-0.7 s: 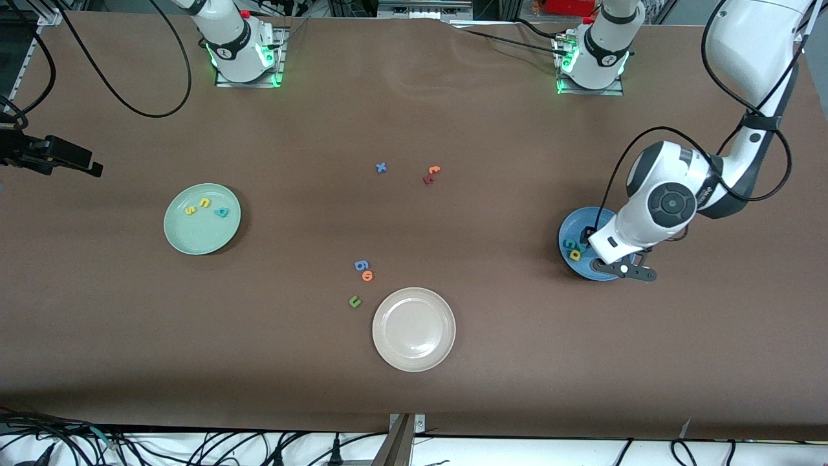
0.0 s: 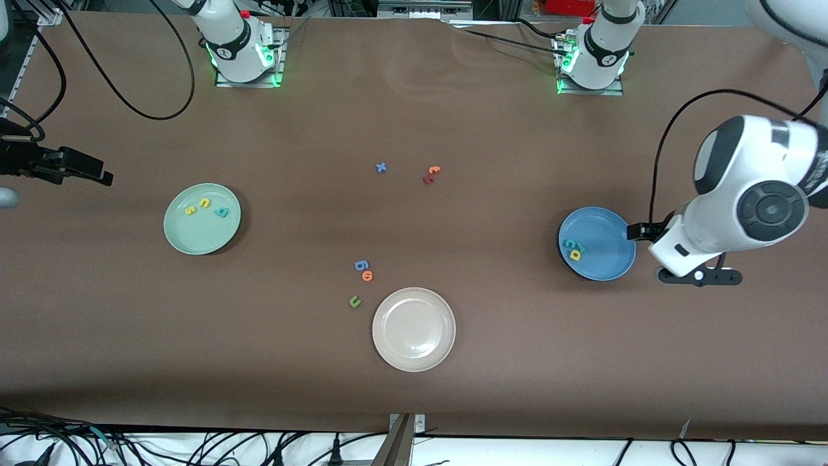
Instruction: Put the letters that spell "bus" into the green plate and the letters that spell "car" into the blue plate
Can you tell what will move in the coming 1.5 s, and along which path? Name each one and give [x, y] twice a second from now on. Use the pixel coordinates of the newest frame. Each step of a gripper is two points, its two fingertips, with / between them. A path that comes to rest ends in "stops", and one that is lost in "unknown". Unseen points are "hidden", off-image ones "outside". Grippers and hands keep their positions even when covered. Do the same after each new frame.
robot's left gripper: [637, 234]/[683, 234] [685, 207]/[736, 205] [721, 180]/[775, 182] [702, 177]/[757, 182]
robot's right gripper: [65, 180]/[110, 181] [57, 178]/[102, 180] [64, 178]/[108, 180] [86, 192]/[129, 193]

